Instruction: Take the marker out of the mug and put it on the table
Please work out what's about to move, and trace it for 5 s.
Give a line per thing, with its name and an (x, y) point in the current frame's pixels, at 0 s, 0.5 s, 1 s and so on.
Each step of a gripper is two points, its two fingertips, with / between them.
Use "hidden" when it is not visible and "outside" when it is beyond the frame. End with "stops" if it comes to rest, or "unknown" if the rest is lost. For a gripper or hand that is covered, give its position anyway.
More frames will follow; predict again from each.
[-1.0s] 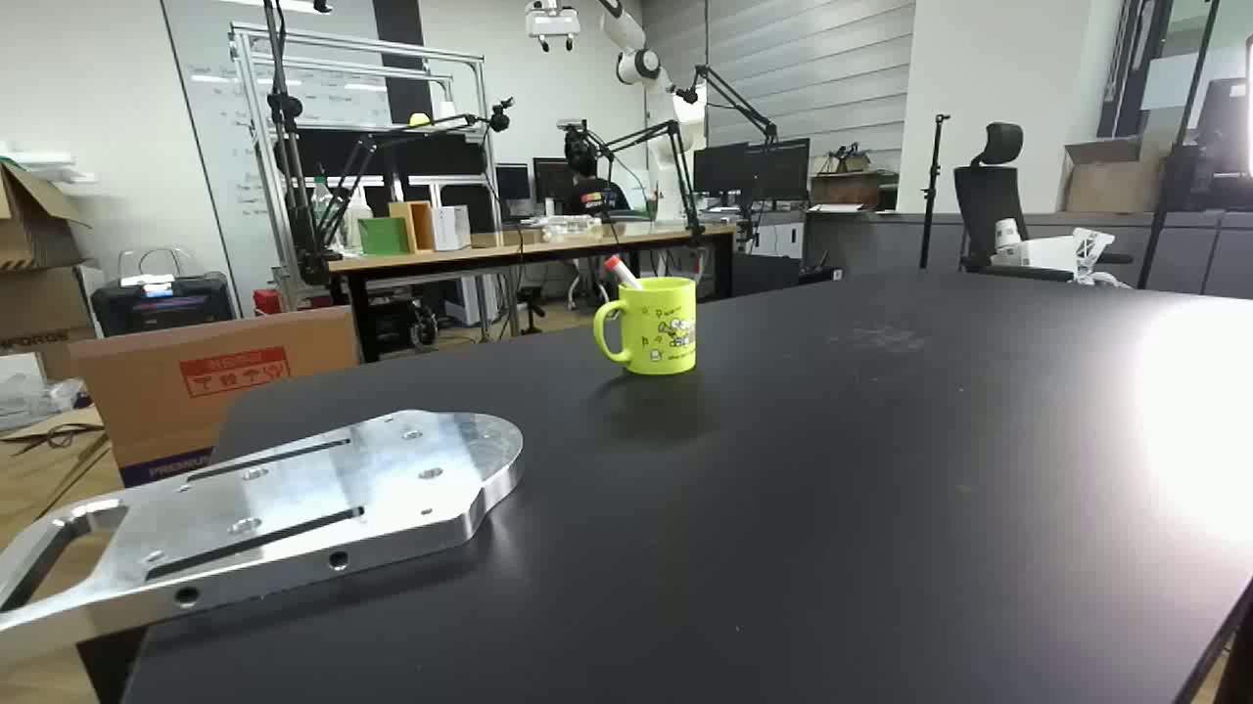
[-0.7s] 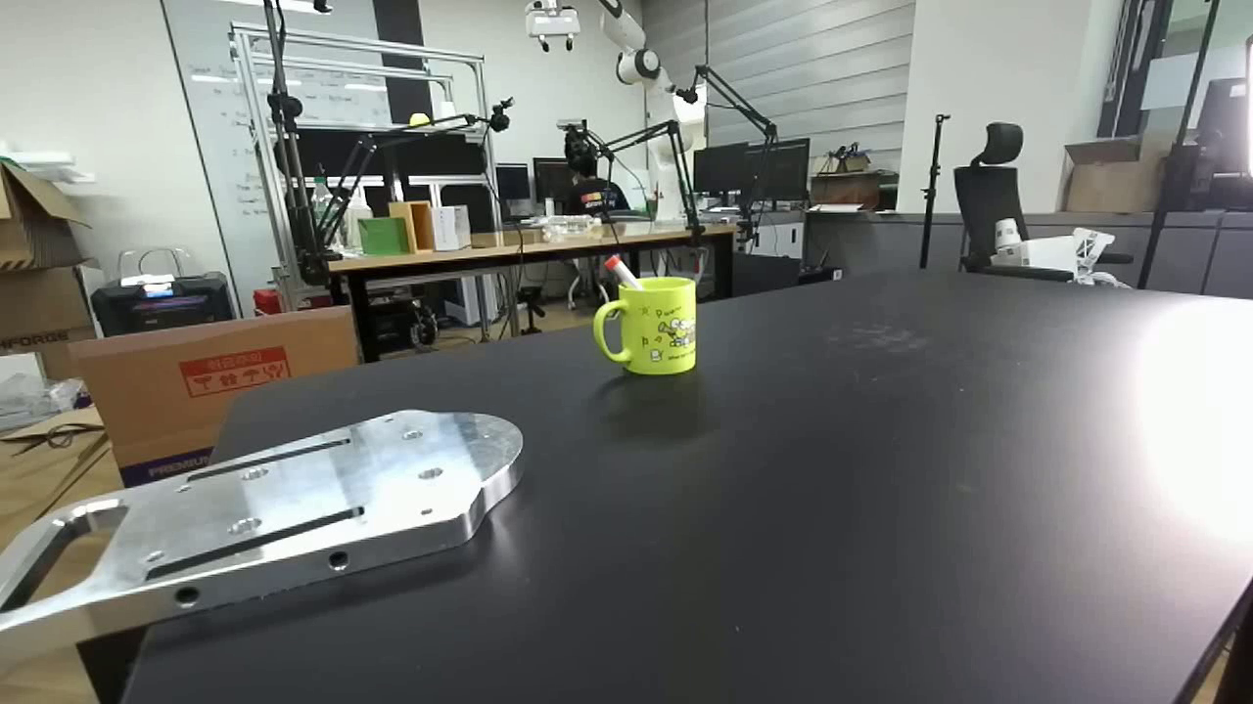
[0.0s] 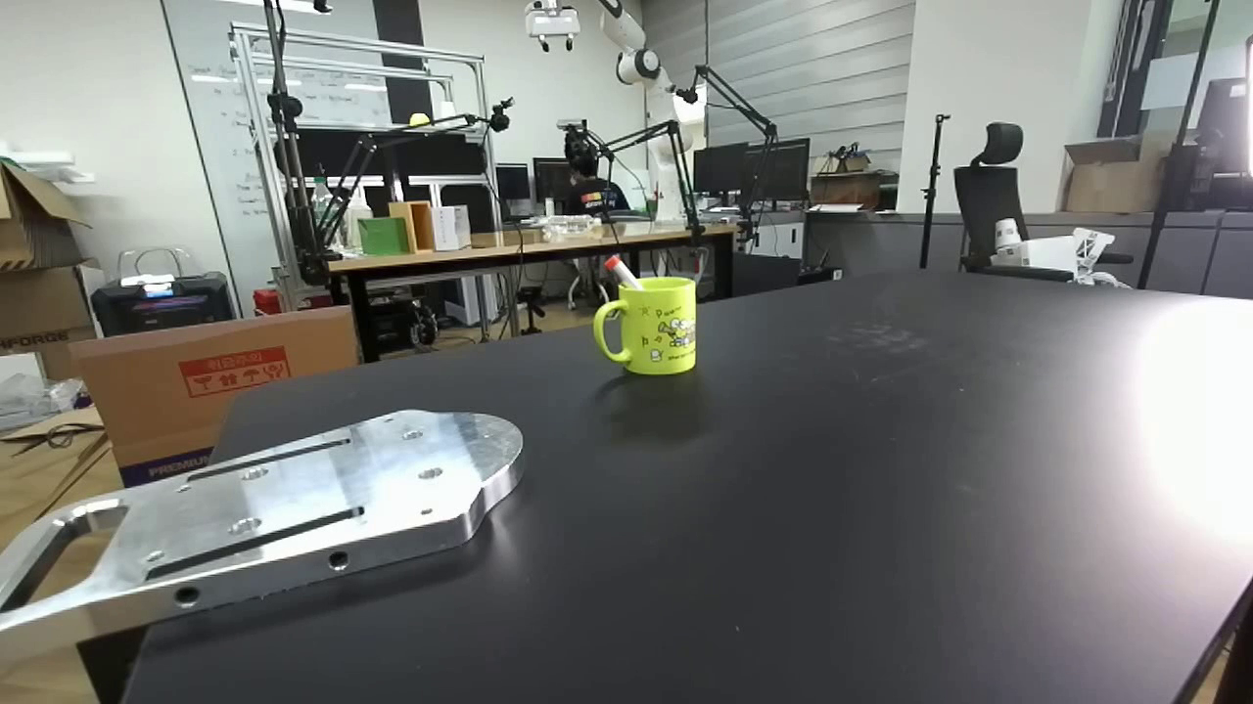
gripper: outside (1055, 9)/(1048, 5) (858, 24)/(855, 9) (849, 30)/(845, 15) (803, 94)/(803, 83) (748, 146)/(755, 151) (713, 158)/(722, 170) (718, 168)/(723, 180) (726, 217)/(726, 229) (666, 221)/(661, 242) (611, 228)/(598, 257)

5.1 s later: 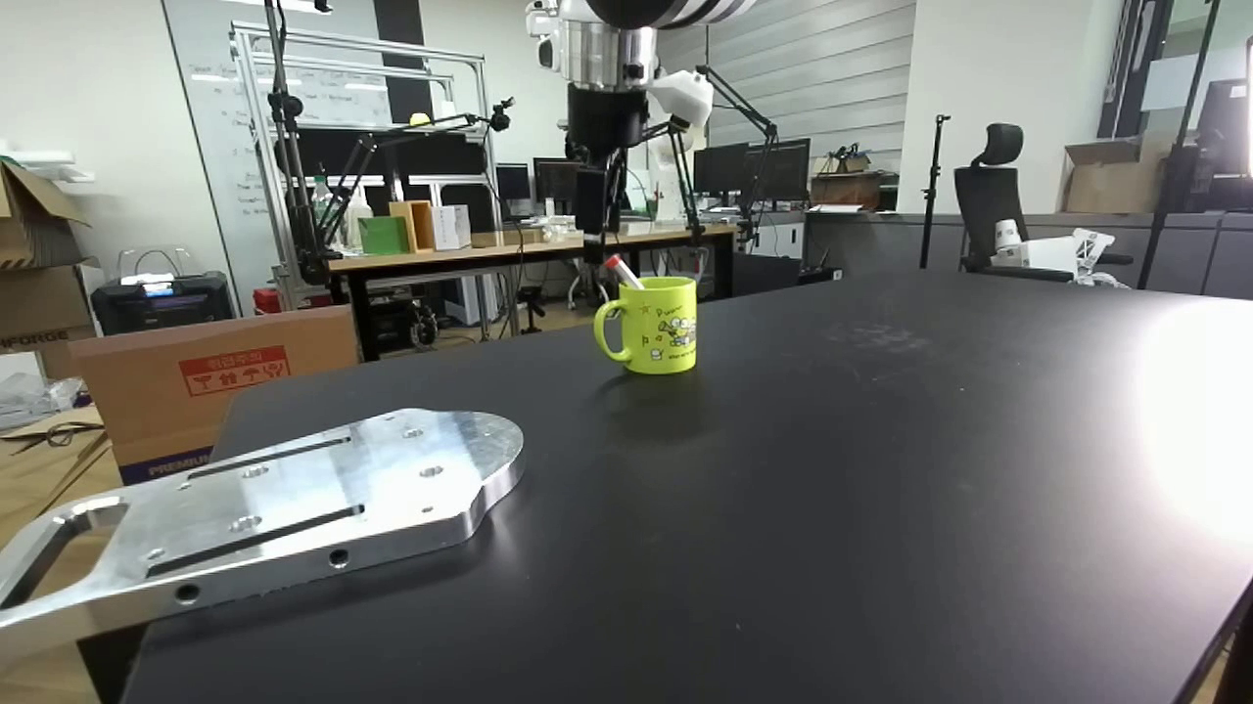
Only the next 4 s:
white marker with red cap: (648, 305) (648, 305) (648, 305) (649, 305) (652, 296) (659, 242) (734, 180) (835, 251) (878, 329)
gripper: (608, 230)/(594, 260) (606, 248)/(580, 271) (613, 254)/(584, 276) (621, 279)/(604, 291) (619, 279)/(613, 284) (621, 216)/(614, 218) (694, 161)/(689, 163) (791, 236)/(787, 238) (838, 348)/(834, 352)

